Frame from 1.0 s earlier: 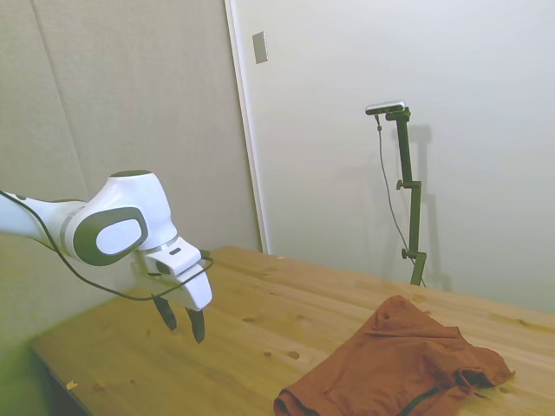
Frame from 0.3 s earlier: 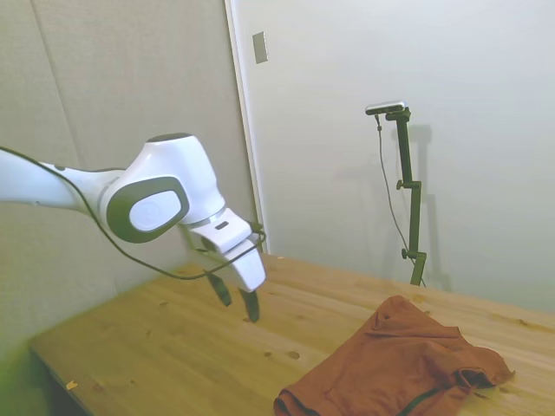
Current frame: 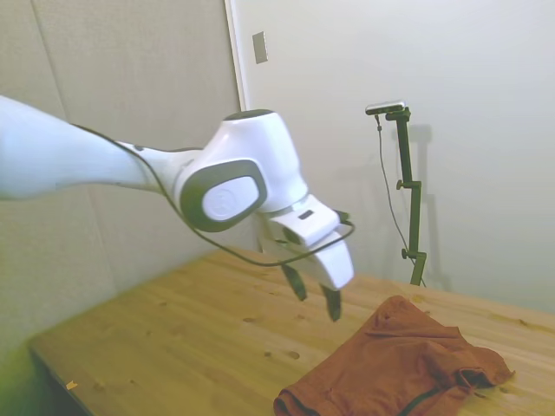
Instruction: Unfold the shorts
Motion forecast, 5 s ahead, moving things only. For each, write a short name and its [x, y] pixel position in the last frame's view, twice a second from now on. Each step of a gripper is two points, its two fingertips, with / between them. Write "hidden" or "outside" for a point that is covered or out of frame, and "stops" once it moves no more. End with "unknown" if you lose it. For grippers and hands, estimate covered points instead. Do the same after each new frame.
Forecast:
rust-orange shorts: [392, 368] [392, 368] [392, 368] [392, 368] [392, 368] [392, 368] [392, 366] [393, 361] [386, 356] [378, 353] [375, 352]
gripper: [347, 317]/[316, 297] [456, 355]/[417, 323] [495, 378]/[457, 341] [497, 389]/[464, 350] [487, 383]/[462, 351] [479, 376]/[467, 361] [469, 354]/[469, 354] [404, 283]/[404, 283] [321, 256]/[321, 256] [291, 264]/[291, 264] [289, 266]/[287, 266]

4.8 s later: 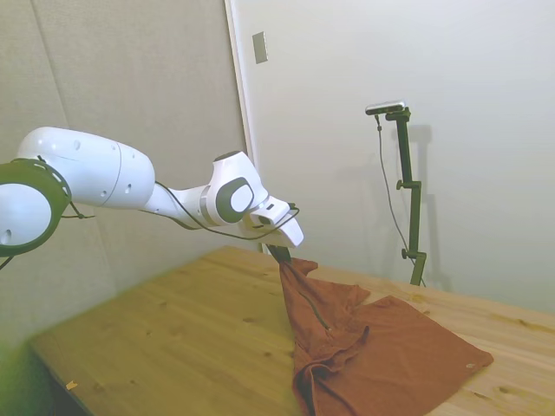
rust-orange shorts: [376, 352] [375, 352] [375, 353] [375, 353] [375, 353] [375, 353] [375, 353] [375, 352] [373, 352] [364, 352] [335, 352]
gripper: [289, 266]/[289, 266] [291, 264]/[283, 263] [342, 274]/[317, 274] [374, 304]/[337, 302] [380, 329]/[343, 322] [377, 334]/[341, 327] [367, 330]/[348, 327] [356, 318]/[354, 318] [340, 305]/[340, 305] [275, 288]/[275, 288] [200, 323]/[200, 323]

